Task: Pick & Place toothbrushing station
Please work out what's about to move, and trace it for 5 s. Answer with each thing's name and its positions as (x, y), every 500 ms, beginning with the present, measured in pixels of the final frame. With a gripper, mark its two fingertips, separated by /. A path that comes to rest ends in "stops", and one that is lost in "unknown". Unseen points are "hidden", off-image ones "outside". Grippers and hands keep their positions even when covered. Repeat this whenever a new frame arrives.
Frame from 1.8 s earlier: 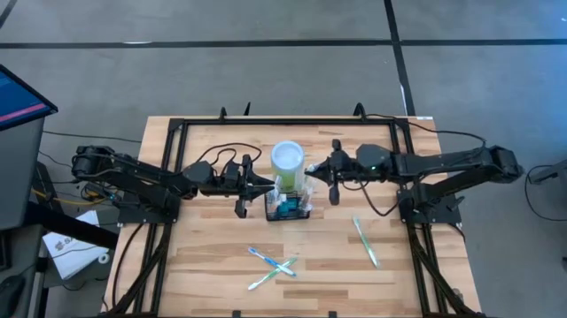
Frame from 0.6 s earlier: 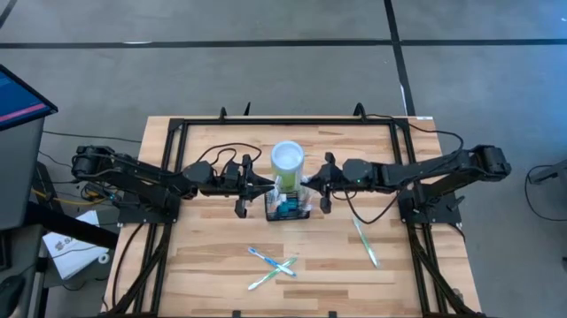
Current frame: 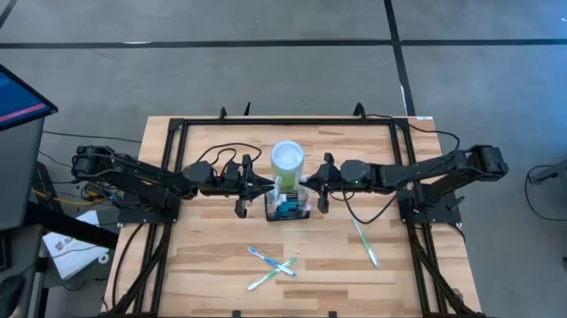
robot's right gripper: (300, 183)/(300, 182) (300, 184)/(301, 181) (299, 186)/(300, 180) (302, 183)/(303, 176) (302, 183)/(302, 180) (302, 184)/(303, 183) (304, 186)/(305, 178) (322, 192)/(323, 186) (346, 212)/(349, 207) (357, 223)/(361, 218) (361, 228)/(367, 221)

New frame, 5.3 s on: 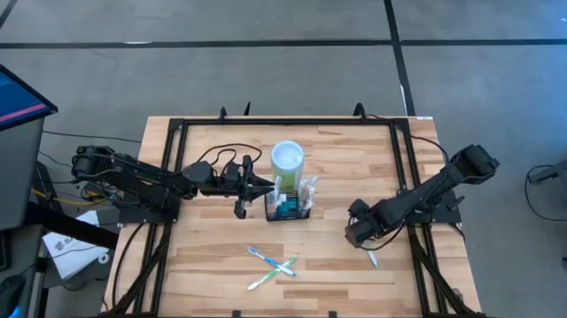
light green and white toothbrush: (366, 242) (366, 242) (371, 239) (364, 231) (339, 212) (313, 200) (296, 195) (286, 192) (281, 190) stops
robot's right gripper: (360, 228)/(366, 222) (359, 229)/(364, 224) (358, 229)/(360, 227) (356, 222)/(356, 222) (331, 205)/(331, 205) (309, 190)/(309, 190) (293, 188)/(293, 188) (278, 187)/(278, 187) (278, 182)/(278, 182) stops

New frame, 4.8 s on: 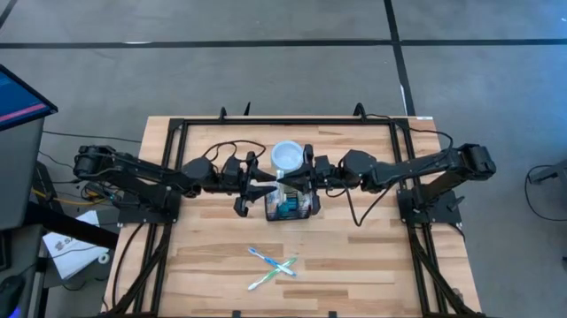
light green and white toothbrush: (281, 187) (281, 186) (280, 186) (280, 185) (273, 183) (267, 182) (263, 183) (265, 188) (269, 194) stops
robot's left gripper: (279, 179)/(277, 188) (285, 179)/(285, 186) (285, 182)/(284, 183) (284, 181)/(284, 182) (276, 178)/(276, 179) (274, 178)/(273, 180) (263, 178)/(263, 179) (267, 184)/(267, 186) (273, 194)/(273, 196) stops
robot's right gripper: (278, 179)/(278, 179) (277, 178)/(277, 178) (278, 179)/(277, 178) (278, 182)/(278, 179) (281, 184)/(281, 181) (284, 190)/(283, 186) stops

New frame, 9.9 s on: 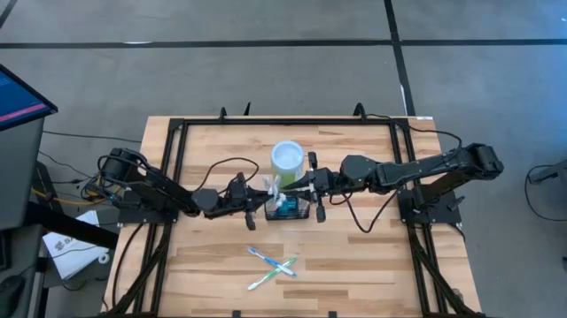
robot's left gripper: (273, 193)/(273, 193) (274, 194)/(274, 195) (273, 195)/(274, 197) (273, 195)/(274, 199) (268, 196)/(269, 200) (266, 195)/(267, 201) (265, 196)/(267, 203) (255, 214)/(255, 222) (250, 240)/(249, 247) (248, 243)/(247, 250) (246, 242)/(245, 251)

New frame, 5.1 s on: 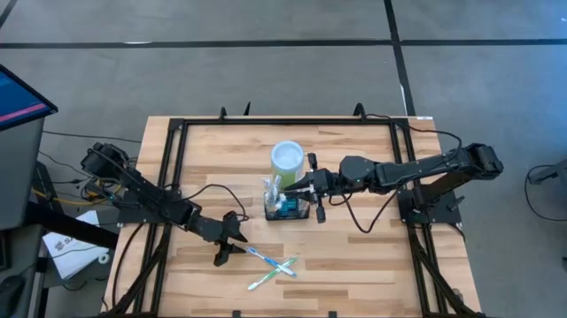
blue and white toothbrush: (272, 262) (272, 262) (272, 262) (270, 256) (267, 245) (267, 235) (276, 229) (284, 216) (286, 206) (286, 199) (286, 199)
robot's left gripper: (246, 242)/(245, 251) (246, 243)/(245, 252) (248, 244)/(247, 253) (247, 249)/(247, 251) (248, 250)/(248, 250) (247, 246)/(247, 246) (258, 239)/(258, 239) (265, 226)/(265, 226) (269, 215)/(269, 215) (271, 207)/(271, 207) (271, 204)/(271, 204)
robot's right gripper: (285, 194)/(284, 191) (285, 194)/(284, 191) (285, 194)/(284, 191) (285, 194)/(284, 191) (285, 195)/(285, 192) (287, 203)/(286, 200) (290, 216)/(289, 211) (290, 217)/(288, 206) (290, 218)/(288, 205) (286, 207)/(286, 195) (272, 205)/(272, 195)

